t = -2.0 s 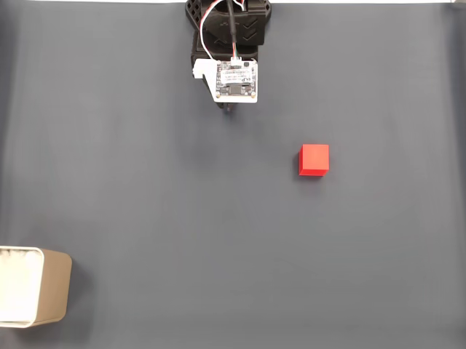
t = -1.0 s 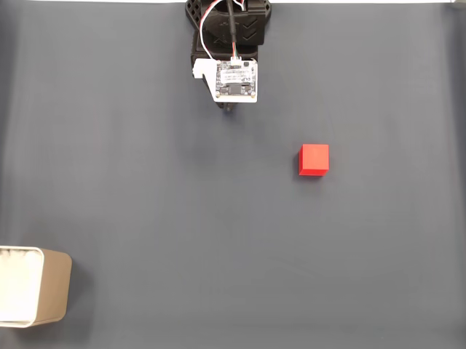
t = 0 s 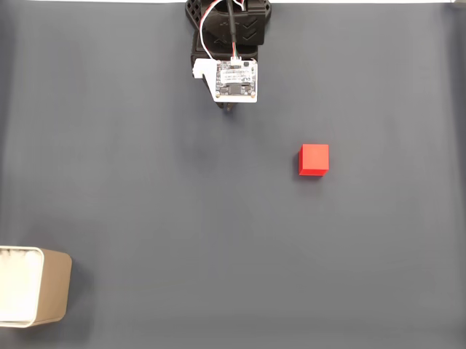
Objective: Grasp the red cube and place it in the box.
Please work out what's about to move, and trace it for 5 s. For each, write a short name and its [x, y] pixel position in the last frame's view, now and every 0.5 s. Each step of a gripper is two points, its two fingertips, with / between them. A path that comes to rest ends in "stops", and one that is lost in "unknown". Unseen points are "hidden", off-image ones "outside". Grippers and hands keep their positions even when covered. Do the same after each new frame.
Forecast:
black robot gripper: [222, 108]/[229, 110] [222, 120]/[229, 122] [223, 136]/[232, 137] [222, 120]/[232, 121] [246, 114]/[261, 114] [270, 109]/[289, 107] [292, 107]/[317, 103] [297, 117]/[332, 107] [297, 130]/[335, 115] [291, 144]/[331, 127] [288, 155]/[331, 136]

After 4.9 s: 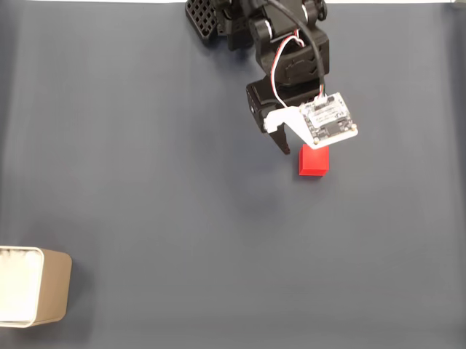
red cube: [314, 160] [314, 160] [314, 160] [317, 160] [323, 159] [326, 159] [327, 159] [325, 160] [327, 166] [300, 181] [274, 196]
black robot gripper: [288, 154]/[331, 135] [288, 160]/[332, 140] [293, 161]/[337, 143] [301, 168]/[345, 147] [309, 168]/[352, 145] [313, 166]/[350, 146] [314, 166]/[341, 153] [312, 165]/[340, 154] [313, 171]/[342, 159] [285, 184]/[318, 178] [257, 197]/[294, 198]

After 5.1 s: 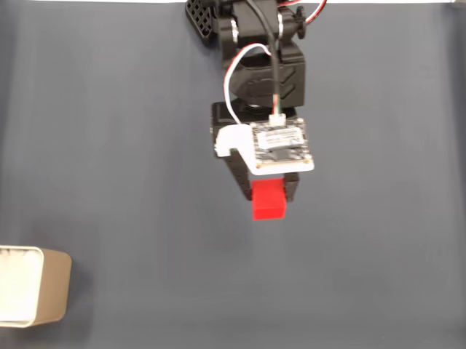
red cube: [269, 199] [214, 219] [160, 238] [108, 255] [56, 273] [21, 272] [3, 268] [0, 269] [8, 275] [19, 282] [23, 285]
black robot gripper: [251, 200]/[289, 201] [197, 218]/[236, 225] [143, 235]/[182, 247] [90, 251]/[128, 268] [37, 267]/[74, 289] [6, 265]/[31, 289] [0, 262]/[7, 290] [0, 261]/[1, 290] [0, 261]/[23, 295] [0, 261]/[52, 302] [0, 262]/[68, 306]

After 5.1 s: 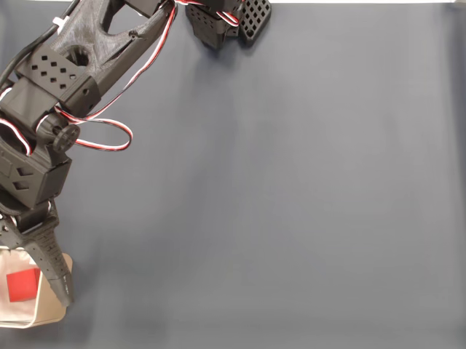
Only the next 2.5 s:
black robot gripper: [0, 262]/[69, 306] [0, 262]/[66, 307] [68, 240]/[113, 270] [152, 213]/[173, 224] [221, 155]/[230, 156] [226, 117]/[234, 120]

